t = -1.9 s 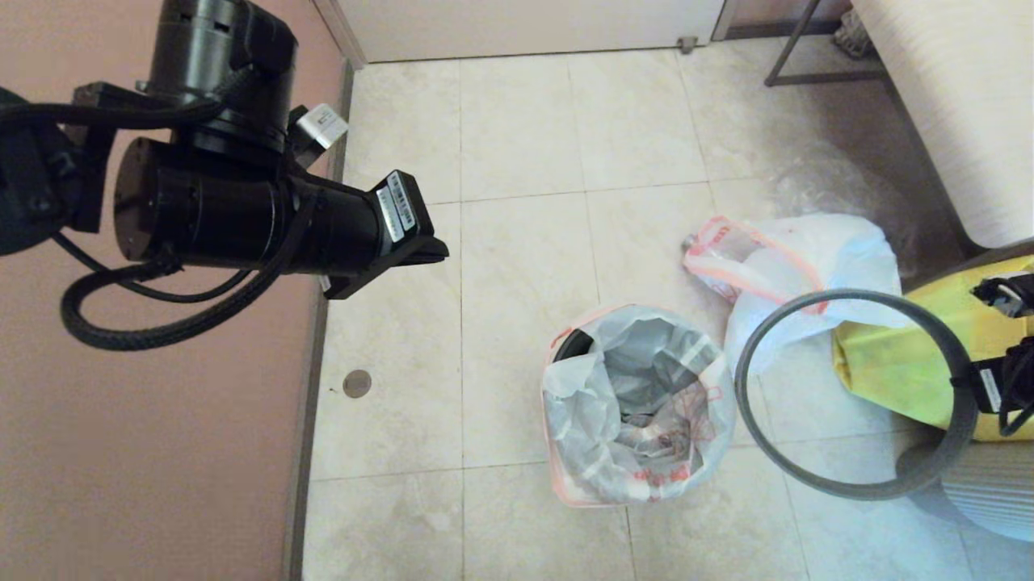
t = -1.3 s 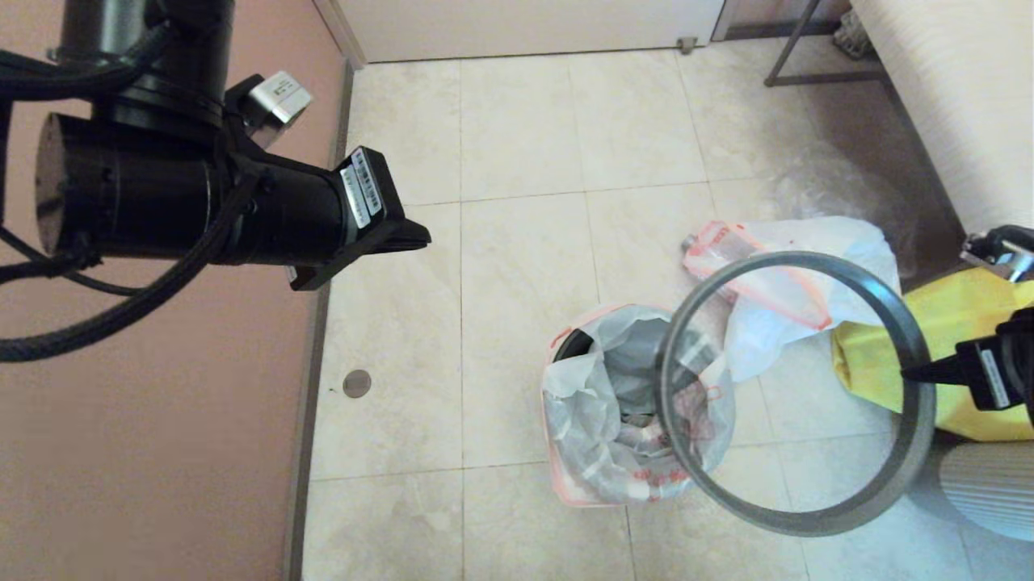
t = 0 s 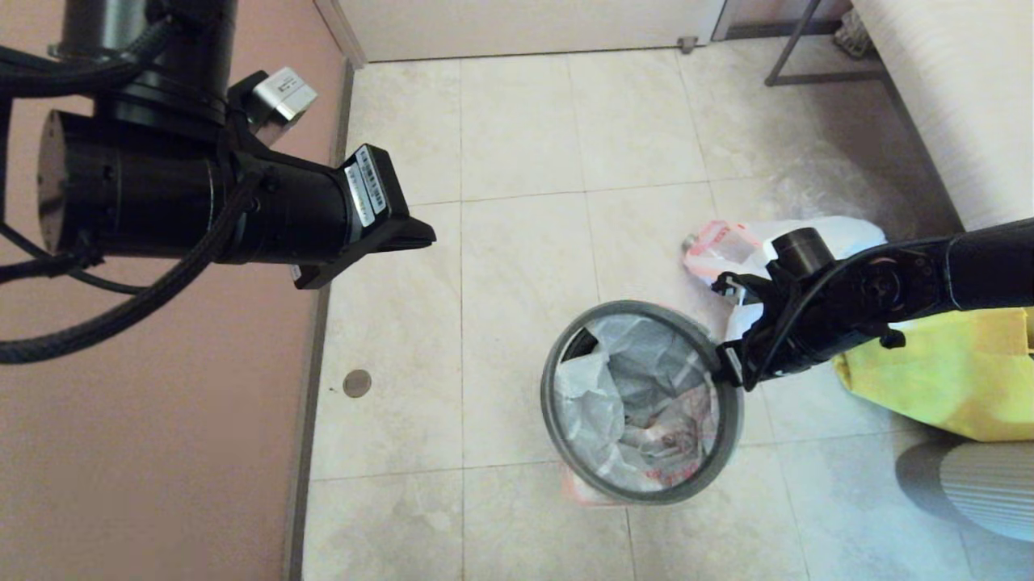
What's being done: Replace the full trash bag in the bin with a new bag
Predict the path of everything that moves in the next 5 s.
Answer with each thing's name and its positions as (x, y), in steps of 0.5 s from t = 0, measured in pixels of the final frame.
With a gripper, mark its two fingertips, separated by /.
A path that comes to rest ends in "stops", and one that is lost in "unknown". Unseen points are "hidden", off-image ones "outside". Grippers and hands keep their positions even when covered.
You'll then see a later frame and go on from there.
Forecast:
robot's left gripper: (429, 237)/(431, 236) (435, 241)/(436, 241) (436, 240)/(438, 240) (439, 241)/(440, 240) (443, 247)/(444, 246) (452, 257)/(454, 256) (481, 299)/(482, 298) (538, 374)/(539, 374) (560, 418)/(560, 418) stops
robot's right gripper: (723, 376)/(726, 375) (727, 372)/(731, 371) (743, 382)/(747, 381) (723, 365)/(726, 364) (718, 372)/(722, 371) (698, 374)/(725, 364) (719, 389)/(771, 372) (726, 402)/(727, 401) (707, 397)/(708, 396) (699, 403)/(699, 402) (695, 406)/(696, 405)

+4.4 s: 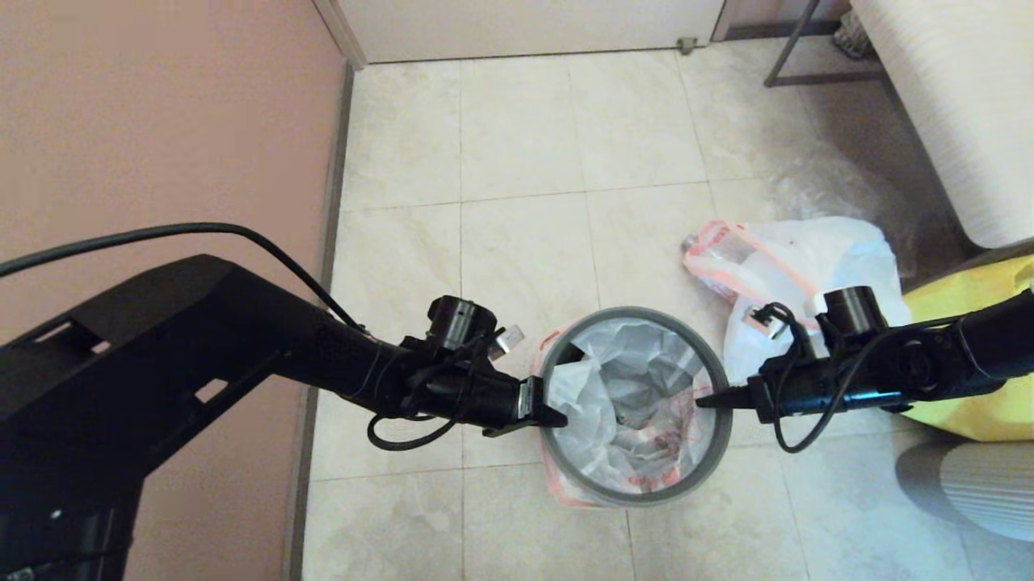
robot's left gripper: (558, 422)/(559, 422) (557, 419)/(558, 419) (554, 401)/(555, 401) (483, 365)/(484, 365) (286, 346)/(287, 346) outside outside outside outside outside outside
robot's right gripper: (700, 403)/(701, 402) (696, 406)/(696, 406) (707, 394)/(707, 394) (784, 392)/(785, 392) (975, 476)/(976, 476) outside outside outside outside outside outside

